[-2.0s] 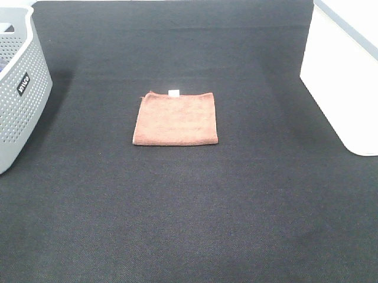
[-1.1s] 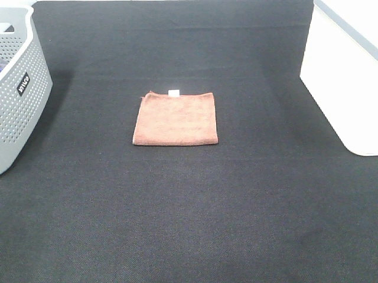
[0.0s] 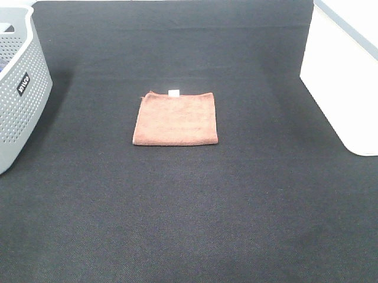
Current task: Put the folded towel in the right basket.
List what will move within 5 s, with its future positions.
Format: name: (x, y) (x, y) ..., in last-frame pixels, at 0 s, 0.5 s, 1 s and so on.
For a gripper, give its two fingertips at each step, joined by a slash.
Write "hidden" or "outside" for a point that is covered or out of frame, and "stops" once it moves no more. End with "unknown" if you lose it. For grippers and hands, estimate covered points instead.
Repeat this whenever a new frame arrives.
black robot gripper: outside outside outside outside outside outside outside outside (220, 85)/(251, 87) (208, 104)/(236, 108) (207, 118)/(231, 126)

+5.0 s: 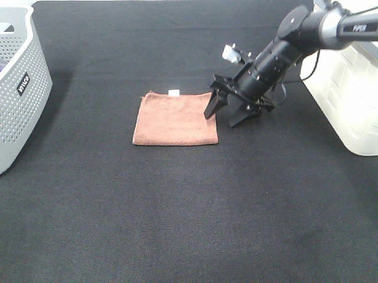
folded orange towel: (176, 119) (176, 119) (177, 117) (200, 97) (244, 53) (290, 27) hidden hidden hidden hidden hidden
black robot gripper: (207, 118)/(231, 126) (196, 123)/(216, 126) (205, 117)/(209, 116) (213, 69)/(216, 68) (224, 36)/(227, 35) outside outside outside outside outside outside

